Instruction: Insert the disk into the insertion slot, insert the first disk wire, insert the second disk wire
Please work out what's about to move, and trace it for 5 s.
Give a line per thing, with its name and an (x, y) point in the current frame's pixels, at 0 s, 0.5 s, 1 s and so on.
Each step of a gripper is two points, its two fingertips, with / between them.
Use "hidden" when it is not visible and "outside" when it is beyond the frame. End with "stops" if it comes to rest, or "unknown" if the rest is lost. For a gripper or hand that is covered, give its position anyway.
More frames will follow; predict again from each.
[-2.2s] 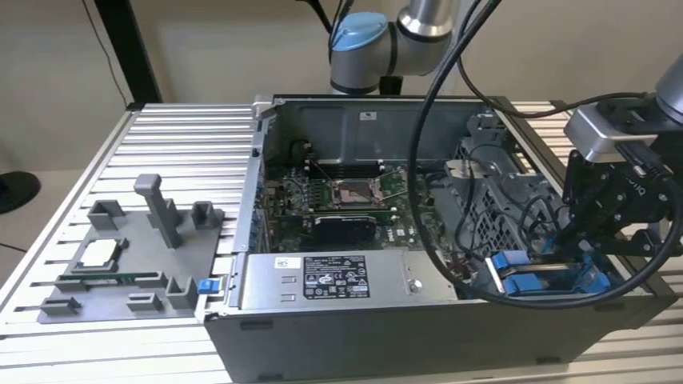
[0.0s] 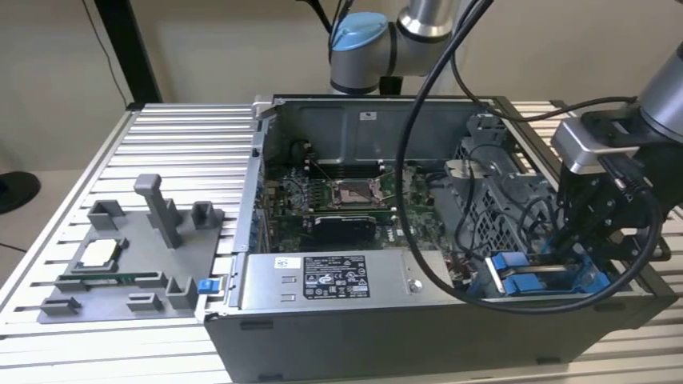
gripper: (563, 249)/(563, 249) (561, 251)/(561, 252) (560, 252)/(560, 252) (553, 208)/(594, 273) (562, 195)/(606, 261) (567, 186)/(613, 252) (566, 178)/(611, 242) (573, 175)/(618, 237) (582, 174)/(630, 236) (599, 211)/(599, 211) (601, 212)/(601, 212)

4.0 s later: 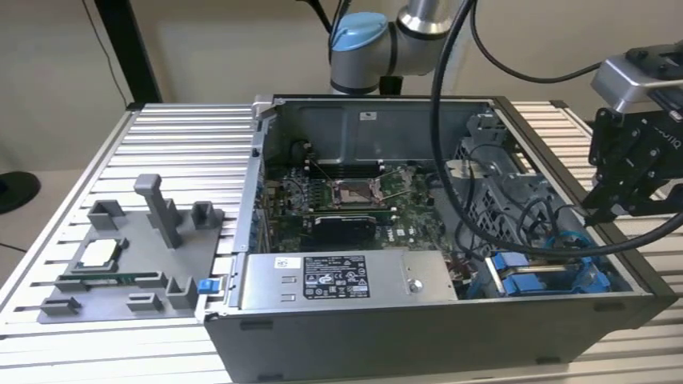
gripper: (582, 174)/(630, 236) (599, 211)/(599, 211) (601, 212)/(601, 212) (601, 212)/(601, 212) (584, 177)/(635, 240) (582, 179)/(633, 241) (581, 181)/(632, 243) (581, 181)/(631, 243) (595, 213)/(602, 221) (597, 217)/(597, 217) (596, 216)/(596, 216)

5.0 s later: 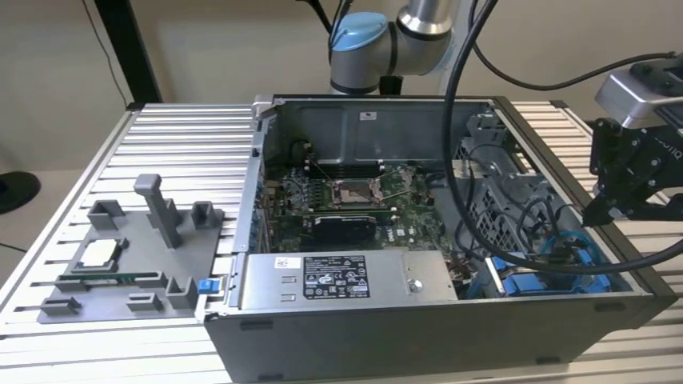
black disk cable: (559, 213) (556, 211) (553, 208) (548, 208) (539, 211) (530, 213) (523, 216) stops
gripper: (596, 216)/(596, 216) (595, 215)/(595, 215) (588, 211)/(588, 211) (583, 206)/(583, 206) (568, 205)/(568, 205) (553, 206)/(553, 206) (546, 208)/(546, 208) (548, 213)/(548, 213) (549, 218)/(549, 218) (550, 223)/(550, 223) (548, 227)/(548, 227)

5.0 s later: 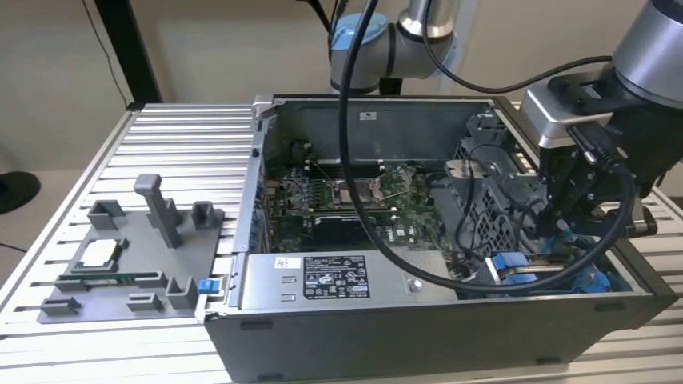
gripper: (548, 227)/(548, 227) (546, 234)/(546, 234) (544, 239)/(544, 239) (544, 240)/(544, 240) (543, 240)/(543, 240) (543, 240)/(543, 240) (542, 242)/(542, 242) (543, 243)/(543, 243) (548, 243)/(548, 243) stops

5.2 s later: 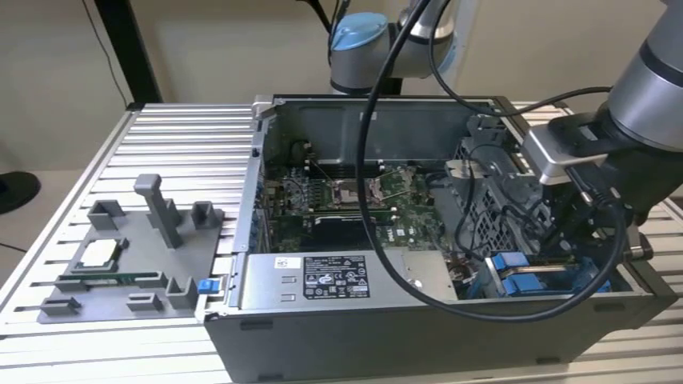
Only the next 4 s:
gripper: (553, 245)/(553, 245) (552, 246)/(552, 246) (551, 247)/(551, 247) (549, 250)/(549, 250) (538, 210)/(578, 276) (546, 196)/(590, 263) (556, 181)/(603, 250) (565, 167)/(616, 236) (565, 166)/(617, 235)

